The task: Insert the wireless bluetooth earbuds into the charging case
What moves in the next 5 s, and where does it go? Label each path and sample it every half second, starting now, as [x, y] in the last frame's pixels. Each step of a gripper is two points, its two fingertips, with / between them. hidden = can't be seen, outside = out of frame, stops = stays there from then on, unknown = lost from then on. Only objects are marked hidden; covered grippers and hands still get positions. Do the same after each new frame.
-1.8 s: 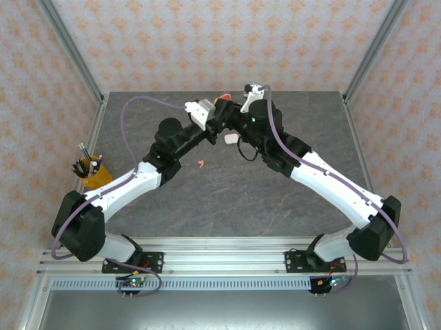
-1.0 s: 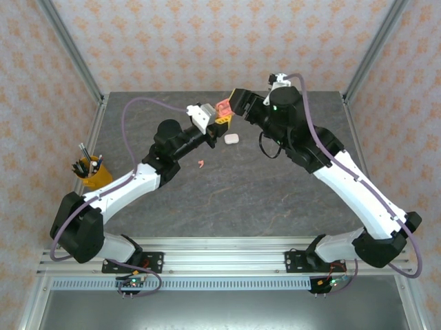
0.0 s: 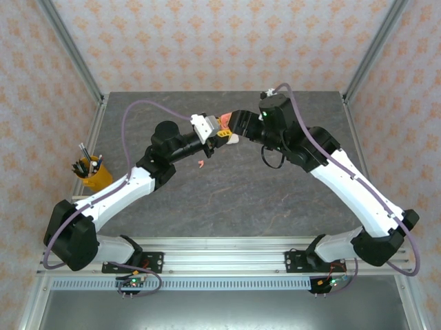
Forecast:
pink charging case: [227, 121] [223, 124] [214, 123] [212, 123] [212, 124] [212, 124] [212, 124] [207, 122] [199, 120] [195, 121] [195, 121]
pink earbud: hidden [267, 214] [278, 227] [280, 230] [280, 230] hidden hidden hidden hidden hidden hidden
robot's left gripper: [229, 124]/[232, 129] [226, 126]/[229, 131] [214, 126]/[218, 130] [211, 127]/[216, 131] [212, 128]/[216, 131] [212, 128]/[216, 131] [212, 128]/[216, 131] [207, 126]/[211, 129] [197, 122]/[201, 125] stops
robot's right gripper: [234, 120]/[252, 125] [234, 116]/[252, 123] [269, 154]/[284, 163] [276, 197]/[289, 205] [280, 223]/[292, 229] [277, 225]/[287, 231] [274, 225]/[280, 228] [254, 203]/[259, 205] [237, 184]/[242, 185] stops

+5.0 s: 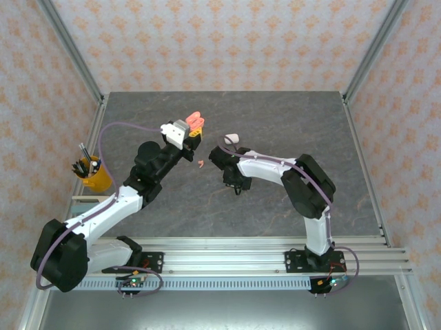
pink charging case: [195, 121] [195, 121] [194, 120] [186, 115] [179, 111] [175, 110] [173, 109] [175, 109] stops
robot's left gripper: [195, 125]/[200, 128] [195, 125]/[199, 128] [193, 124]/[198, 127] [184, 119]/[189, 121] [178, 115]/[183, 117] [176, 114]/[181, 116] [174, 113]/[179, 115] [176, 115]/[181, 117] stops
robot's right gripper: [235, 183]/[242, 184] [235, 182]/[242, 184] [236, 182]/[241, 183] [248, 174]/[253, 174] [252, 175]/[256, 174] [232, 179]/[239, 176] [241, 173]/[252, 172] [249, 181]/[257, 184] [242, 178]/[249, 182] [240, 175]/[246, 179] [239, 175]/[244, 179]

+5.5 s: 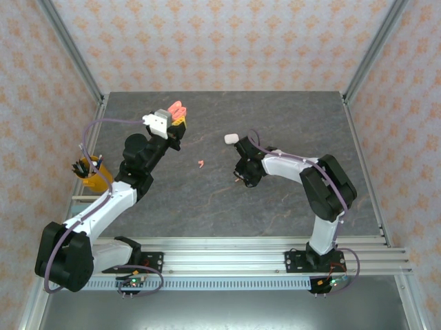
pink charging case: [177, 111] [177, 111] [177, 111] [177, 110] [177, 110] [177, 110] [177, 110] [174, 109] [166, 100] stops
robot's left gripper: [177, 115]/[182, 117] [177, 115]/[182, 117] [177, 114]/[182, 116] [177, 114]/[182, 116] [178, 114]/[183, 116] [178, 114]/[183, 116] [178, 114]/[183, 116] [174, 113]/[179, 114] [167, 104]/[172, 105] stops
robot's right gripper: [240, 177]/[243, 179] [243, 176]/[244, 178] [244, 178]/[249, 181] [239, 176]/[244, 179] [239, 179]/[243, 181] [241, 180]/[243, 181] [252, 181]/[253, 181] [261, 178]/[261, 178] [247, 182]/[250, 180] [236, 174]/[243, 171] [240, 178]/[248, 178]

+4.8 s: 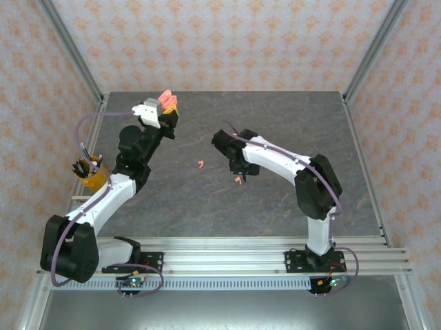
pink earbud: [238, 180] hidden hidden hidden hidden hidden hidden hidden hidden [260, 180] [247, 178]
robot's right gripper: [244, 170]/[253, 170] [236, 180]/[244, 180] [235, 179]/[244, 180] [234, 178]/[243, 178] [235, 179]/[241, 179] [229, 176]/[234, 177] [250, 172]/[255, 172] [272, 173]/[275, 172] [255, 176]/[260, 174] [237, 170]/[248, 169] [263, 177]/[272, 181]

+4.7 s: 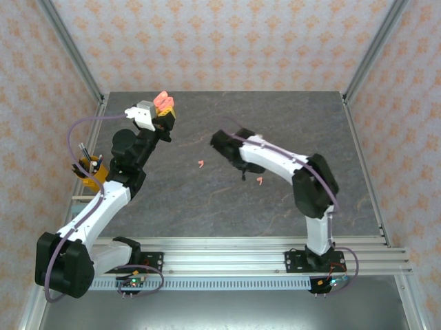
pink charging case: [163, 101] [165, 104] [167, 106] [168, 107] [168, 107] [168, 107] [167, 109] stops
pink earbud: [260, 180] [238, 176] [225, 173] [225, 173] [226, 174] [225, 176] [224, 176] [224, 176] [224, 177] [222, 183] [220, 188]
robot's left gripper: [165, 106]/[170, 107] [167, 109]/[172, 110] [169, 111]/[174, 112] [169, 111]/[174, 112] [169, 111]/[174, 112] [169, 111]/[174, 112] [168, 113]/[173, 114] stops
robot's right gripper: [249, 163]/[261, 165] [260, 177]/[269, 181] [250, 174]/[258, 178] [226, 162]/[235, 167] [227, 167]/[234, 170] [237, 183]/[244, 185] [231, 168]/[238, 171] [221, 168]/[228, 170] [221, 169]/[228, 172] [221, 182]/[227, 185] [218, 183]/[230, 187]

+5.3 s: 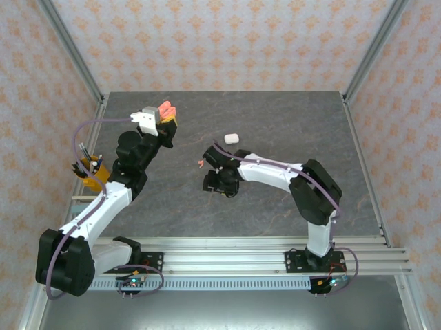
pink earbud: hidden hidden hidden [224, 176] [224, 176] [224, 176] [224, 176] [224, 176] [224, 176] [224, 176] [234, 177]
robot's right gripper: [208, 190]/[221, 192] [203, 191]/[215, 194] [209, 179]/[220, 182] [215, 166]/[226, 170] [223, 168]/[236, 169] [220, 172]/[232, 170] [220, 175]/[229, 173] [220, 175]/[229, 174] [220, 175]/[227, 174] [222, 175]/[225, 174] [231, 173]/[234, 173]

